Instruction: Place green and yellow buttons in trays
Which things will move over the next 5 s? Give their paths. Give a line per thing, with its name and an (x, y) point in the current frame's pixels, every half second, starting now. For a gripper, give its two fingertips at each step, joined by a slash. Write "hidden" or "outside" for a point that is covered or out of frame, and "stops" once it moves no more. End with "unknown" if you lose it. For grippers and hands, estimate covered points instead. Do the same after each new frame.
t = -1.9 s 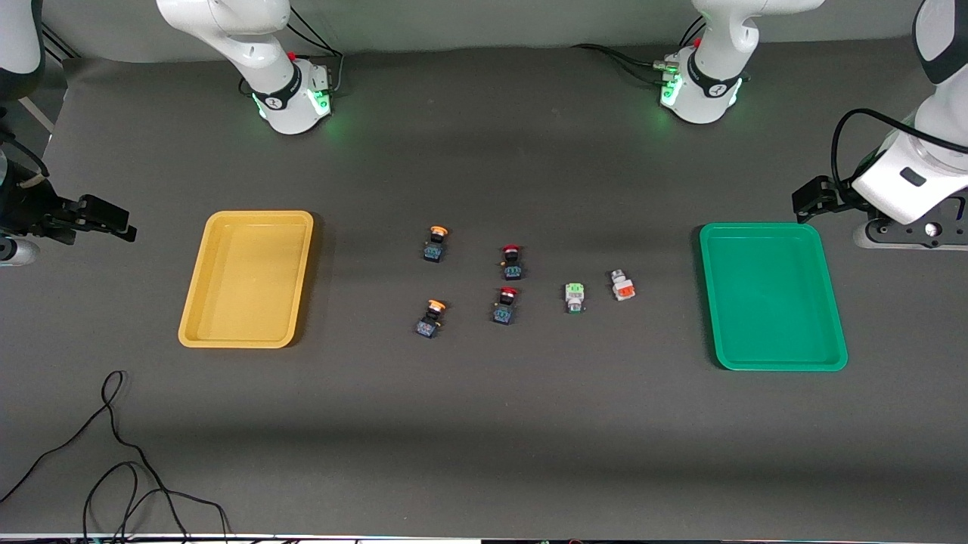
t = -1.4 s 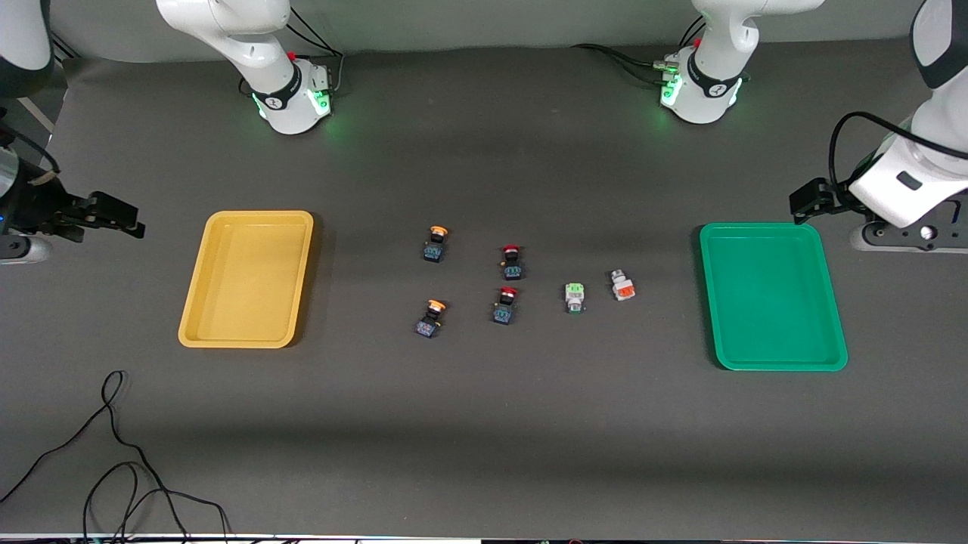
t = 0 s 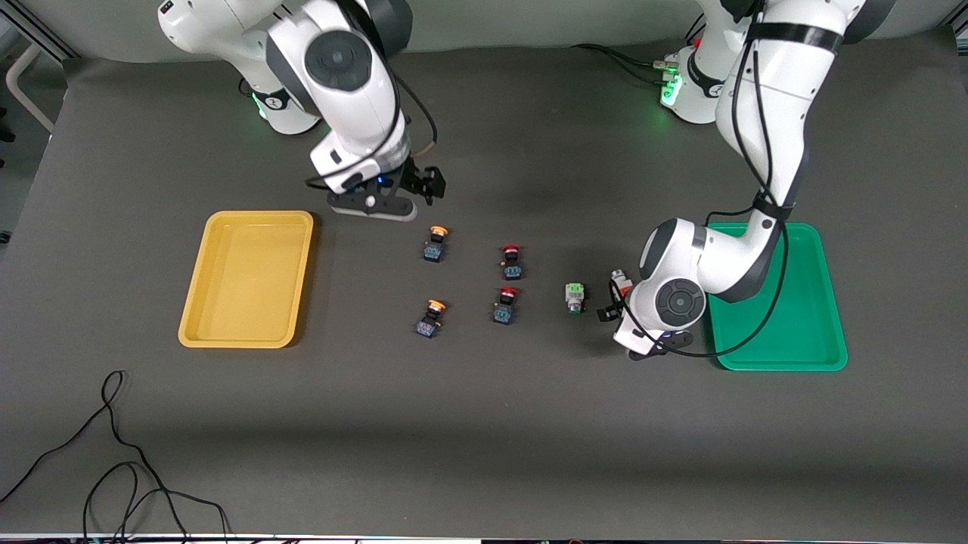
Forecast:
yellow-capped black button: (436, 243) (436, 243) (439, 243) (427, 244) (340, 252) (252, 260) (192, 269) (207, 279) (221, 289) hidden hidden
white button with orange block: (622, 284) (622, 284) hidden hidden hidden hidden (770, 283) (775, 288) stops
robot's left gripper: (609, 312)/(646, 300) (610, 308)/(645, 296) (609, 292)/(644, 281) (618, 291)/(635, 286) (676, 283)/(696, 280) (778, 278)/(796, 279) (756, 287)/(773, 289) (773, 292)/(790, 294) (765, 291)/(801, 297) (718, 291)/(760, 292) (625, 289)/(667, 284)
robot's right gripper: (380, 195)/(429, 201) (405, 237)/(444, 242) (413, 257)/(449, 262) (424, 257)/(440, 259) (408, 248)/(426, 251) (279, 271)/(299, 270) (178, 298)/(196, 296) (210, 302)/(226, 300) (193, 307)/(229, 303) (202, 312)/(246, 308) (325, 307)/(369, 315)

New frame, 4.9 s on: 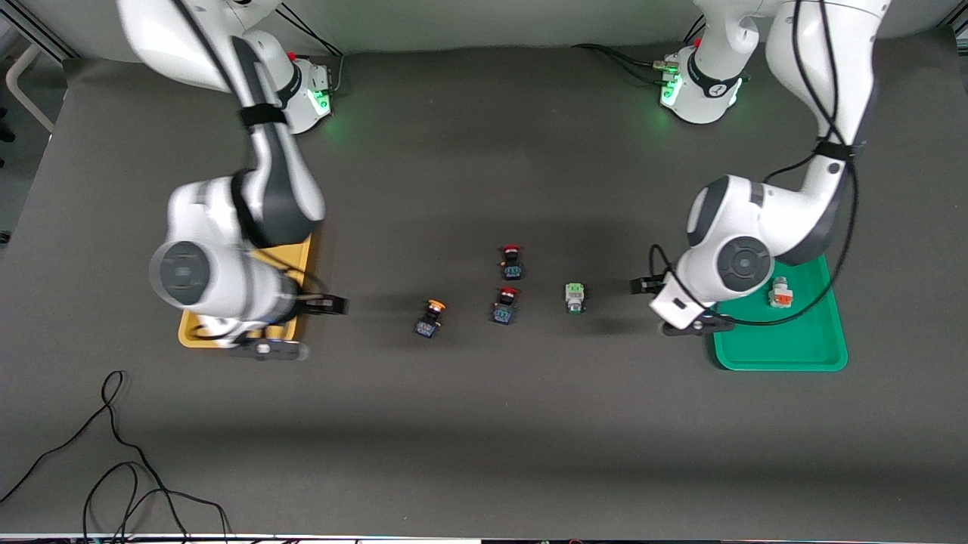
yellow-capped black button: (431, 317) (431, 317) (431, 317) (432, 318) (431, 317) (375, 293) (257, 294) (244, 292) (263, 292) stops
white button with green block: (575, 296) hidden hidden hidden hidden hidden hidden (756, 298) stops
robot's left gripper: (642, 289)/(684, 284) (577, 297)/(616, 290) (546, 297)/(582, 290) (556, 300)/(579, 294) (574, 297)/(591, 291) (704, 282)/(725, 280) (762, 294)/(782, 294) (743, 294)/(760, 295) (740, 295)/(778, 296) (812, 259)/(868, 260) (860, 201)/(930, 200)
robot's right gripper: (294, 307)/(339, 310) (390, 310)/(428, 328) (409, 325)/(444, 342) (412, 324)/(443, 338) (424, 325)/(440, 331) (365, 303)/(385, 306) (242, 302)/(261, 299) (241, 300)/(258, 297) (247, 299)/(277, 295) (222, 306)/(263, 299) (193, 287)/(241, 281)

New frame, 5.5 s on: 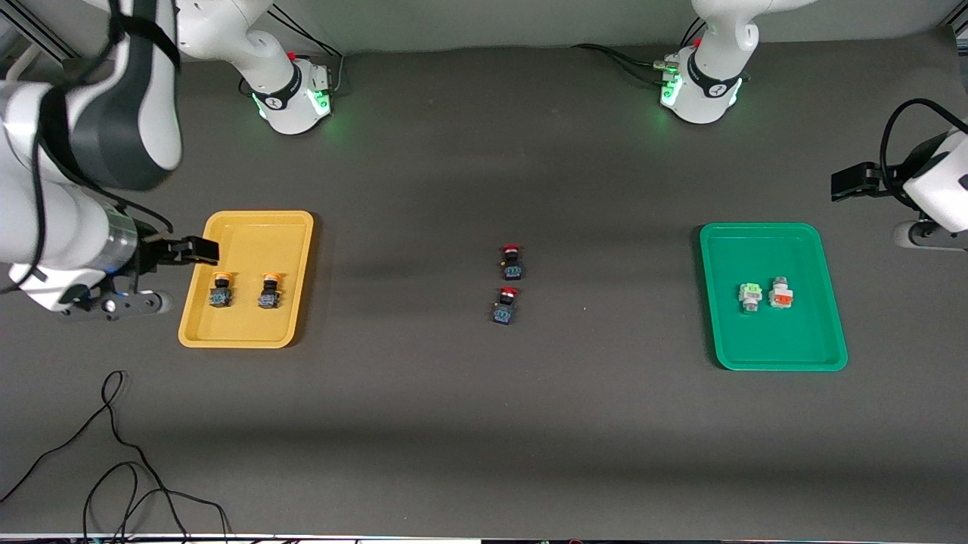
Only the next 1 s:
robot's left gripper: (836, 195)/(904, 197) (820, 188)/(887, 192) (804, 183)/(870, 188)
robot's right gripper: (156, 265)/(212, 260) (102, 251)/(159, 244) (74, 239)/(130, 234)

